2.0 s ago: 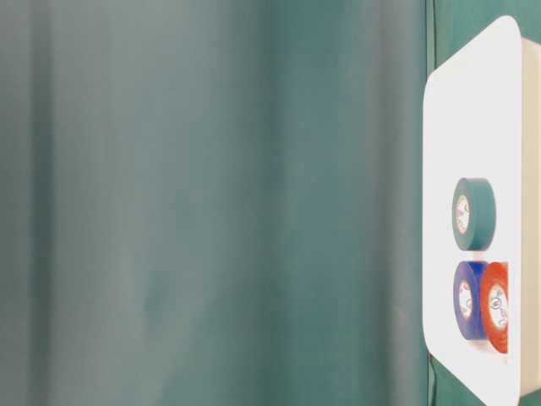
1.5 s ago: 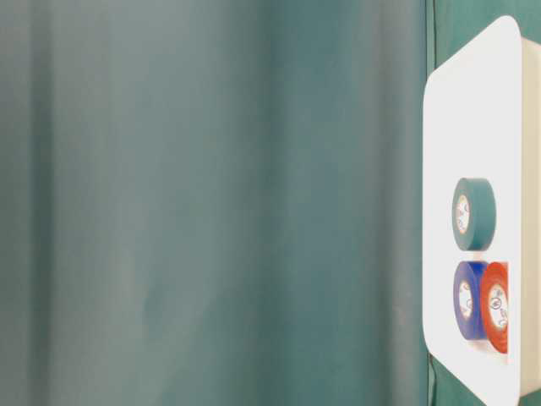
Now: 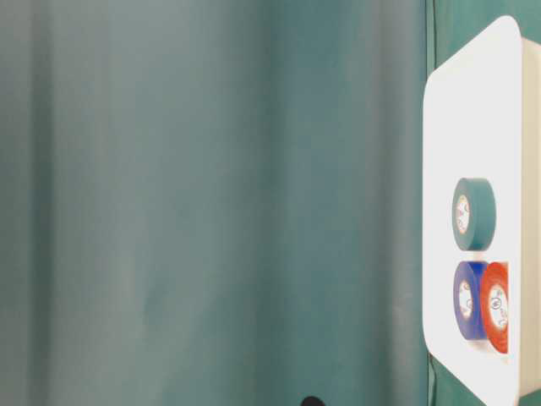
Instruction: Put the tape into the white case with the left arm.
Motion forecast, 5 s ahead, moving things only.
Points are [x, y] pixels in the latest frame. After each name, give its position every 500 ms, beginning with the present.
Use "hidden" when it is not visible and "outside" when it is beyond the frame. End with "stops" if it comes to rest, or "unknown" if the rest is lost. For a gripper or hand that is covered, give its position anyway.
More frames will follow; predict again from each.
black tape roll: hidden hidden hidden [539, 348] [523, 310] [494, 243] [465, 176] [430, 141] [413, 137] [426, 137] [473, 134]
robot's left gripper: outside outside outside outside outside outside [467, 142] [402, 136] [396, 135] [398, 136] [399, 157]

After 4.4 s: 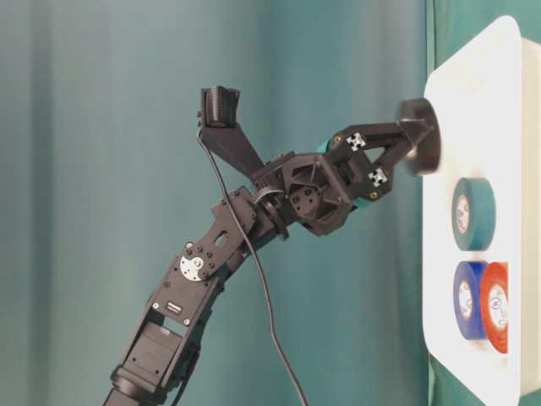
black tape roll: [419, 137] [466, 135] [484, 134] stops
robot's left gripper: [398, 135] [401, 145] [361, 267] outside outside outside outside outside outside [462, 243] [530, 168]

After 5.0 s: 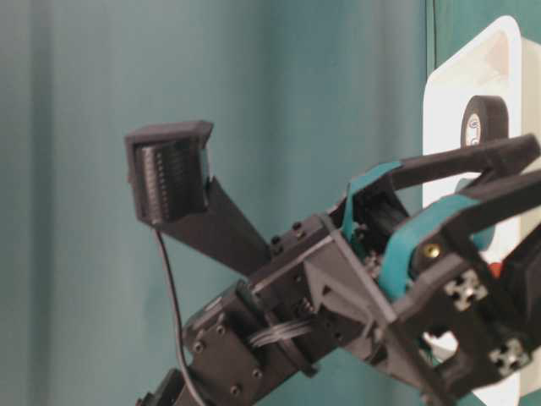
white tape roll: hidden hidden hidden hidden hidden [509, 142] [448, 143] [438, 137] [492, 137] [505, 137] [505, 137]
robot's left gripper: [531, 169] outside outside outside outside [505, 144] [428, 148] [432, 137] [431, 136] [436, 167] [399, 325]

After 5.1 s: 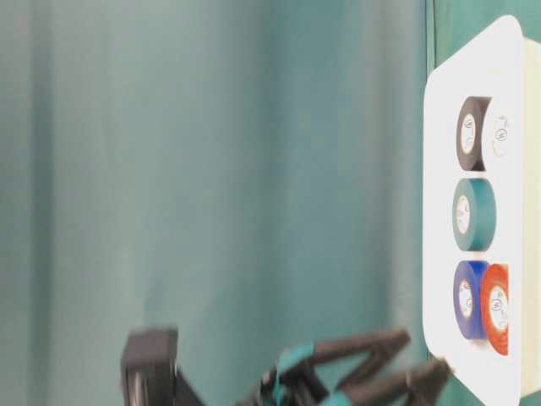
robot's left gripper: [400, 359] outside outside outside outside outside outside outside outside outside outside

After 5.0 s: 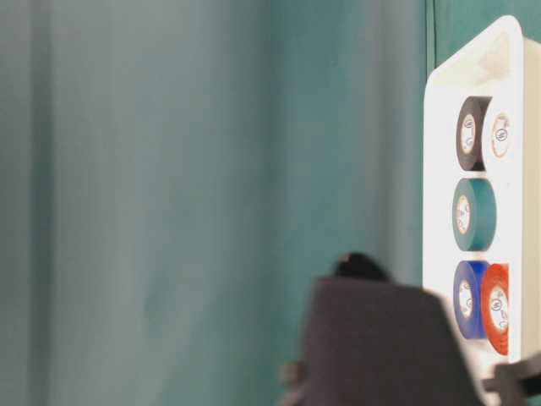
yellow tape roll: hidden hidden hidden [463, 228] [450, 224] [491, 221] [499, 224] stops
robot's left gripper: outside outside [519, 281] [410, 215] [416, 226] [413, 223] [416, 238] [365, 355] outside outside outside

